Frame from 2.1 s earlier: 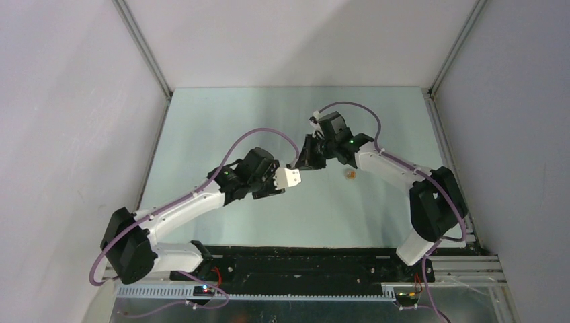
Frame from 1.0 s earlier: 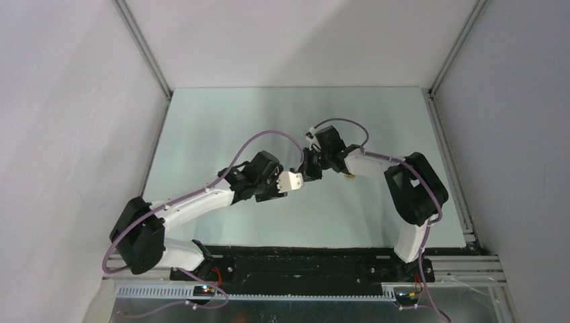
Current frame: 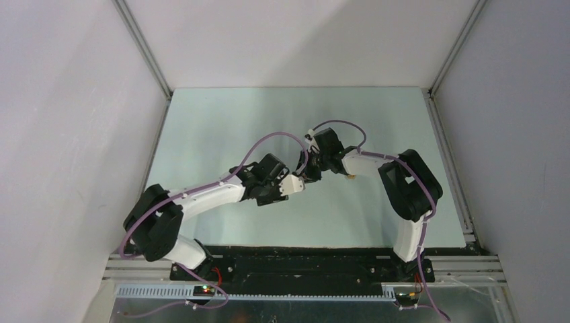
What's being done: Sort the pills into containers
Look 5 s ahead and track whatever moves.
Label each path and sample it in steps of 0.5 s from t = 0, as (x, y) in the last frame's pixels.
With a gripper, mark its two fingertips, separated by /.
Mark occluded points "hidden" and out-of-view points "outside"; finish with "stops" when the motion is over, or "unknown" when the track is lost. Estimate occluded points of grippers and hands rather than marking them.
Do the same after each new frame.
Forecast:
small pill: hidden (296, 200) (308, 201) (312, 199) stops
robot's left gripper: (266, 186)/(268, 198) (267, 186)/(270, 199) (267, 186)/(270, 198) (265, 183)/(268, 196) (265, 182)/(268, 195) (266, 183)/(269, 196) (266, 182)/(268, 195) (266, 182)/(268, 195) (264, 179)/(266, 192) (256, 165)/(263, 178) (267, 142)/(277, 154)
robot's right gripper: (291, 181)/(294, 182) (291, 182)/(294, 183) (291, 182)/(294, 183) (290, 182)/(295, 184) (291, 181)/(296, 183) (291, 180)/(298, 182) (292, 181)/(298, 183) (292, 181)/(298, 183) (292, 181)/(300, 183) (289, 174)/(300, 177) (314, 157)/(325, 160)

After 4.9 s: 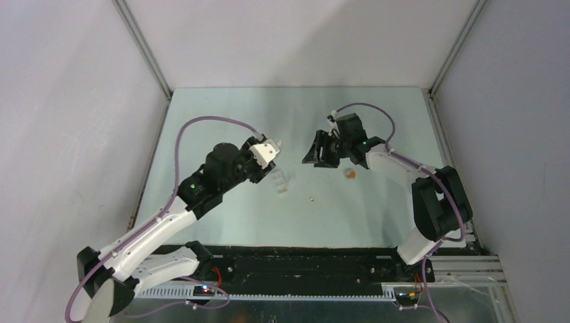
clear pill bottle: (272, 150) (273, 138) (266, 130) (270, 132) (274, 134) (276, 135) (280, 141) (284, 152) (285, 157) (284, 160) (283, 162)
orange bottle cap: (350, 174) (350, 174) (350, 174) (350, 174) (350, 174) (351, 173) (342, 162) (315, 140) (304, 145) (298, 149) (296, 154)
robot's left gripper: (263, 149)/(272, 161) (272, 134)/(283, 146) (267, 124)/(279, 136) (272, 128)/(283, 139) (276, 130)/(286, 142) (277, 132)/(287, 143) (281, 138)/(291, 148) (282, 147)/(291, 159) (281, 155)/(289, 168) stops
robot's right gripper: (304, 161)/(314, 164) (330, 157)/(343, 161) (347, 165)/(367, 169) (348, 174)/(363, 176) (345, 175)/(361, 176) (347, 174)/(357, 175) (340, 164)/(349, 165) (313, 141)/(318, 140) (299, 149)/(302, 146) (297, 153)/(301, 150) (293, 156)/(298, 154)

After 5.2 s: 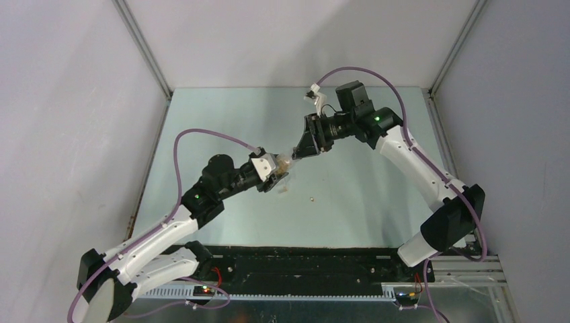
robot's right gripper: (293, 157)/(298, 154) (292, 166)/(297, 162) (282, 158)/(288, 159) (280, 154)/(288, 157) (286, 143)/(302, 145) (297, 160)/(310, 147) (296, 171)/(304, 159) (291, 164)/(298, 162) (279, 149)/(299, 155) (302, 161)/(313, 151) (297, 166)/(303, 158)

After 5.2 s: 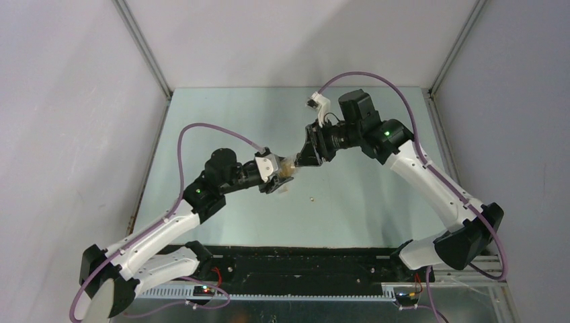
robot's left gripper: (288, 162)/(294, 177) (285, 156)/(292, 170) (289, 163)/(294, 177) (292, 169)/(295, 184) (292, 169)/(295, 184) (287, 161)/(292, 176) (284, 155)/(290, 170) (286, 158)/(292, 172) (288, 163)/(292, 178) (286, 163)/(290, 178) (277, 153)/(283, 168)
robot's right gripper: (295, 163)/(301, 158) (282, 149)/(304, 155) (303, 159)/(316, 146) (301, 172)/(308, 156) (300, 173)/(306, 159) (292, 163)/(298, 158) (281, 148)/(301, 151) (299, 169)/(309, 152) (298, 174)/(304, 154) (295, 171)/(298, 161) (270, 150)/(288, 148)

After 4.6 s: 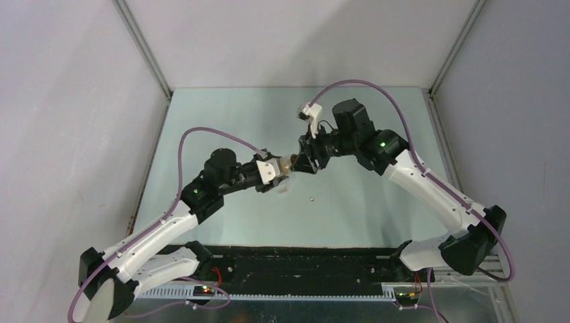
robot's right gripper: (290, 168)/(295, 160) (270, 140)/(291, 139) (287, 161)/(301, 143) (290, 178)/(297, 156) (289, 172)/(293, 163) (283, 169)/(289, 161) (280, 168)/(289, 159) (281, 163)/(289, 157) (283, 152)/(292, 152) (289, 144)/(311, 142) (275, 164)/(294, 156)

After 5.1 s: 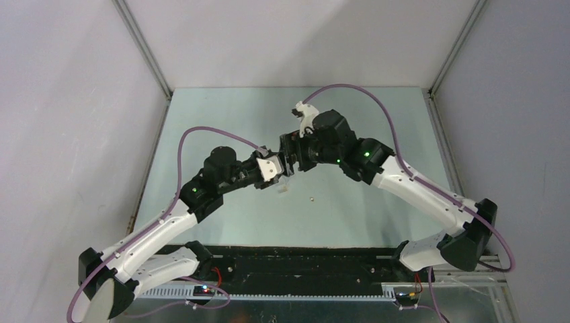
clear pill bottle: (281, 165) (288, 156) (347, 160) (360, 170) (361, 171) (362, 170) (362, 170) (362, 170) hidden hidden hidden
robot's left gripper: (280, 156)/(286, 171) (276, 150)/(288, 175) (261, 141)/(282, 160) (252, 149)/(276, 153) (249, 170)/(269, 165) (265, 180)/(276, 176) (271, 183)/(277, 180) (273, 184)/(277, 182) stops
robot's right gripper: (273, 166)/(292, 157) (281, 160)/(293, 157) (349, 154)/(363, 156) (357, 168)/(370, 171) (355, 167)/(378, 172) (339, 147)/(355, 149) (311, 171)/(320, 172) (300, 181)/(309, 180) (289, 187)/(299, 185) (286, 190)/(296, 187) (284, 189)/(294, 187)

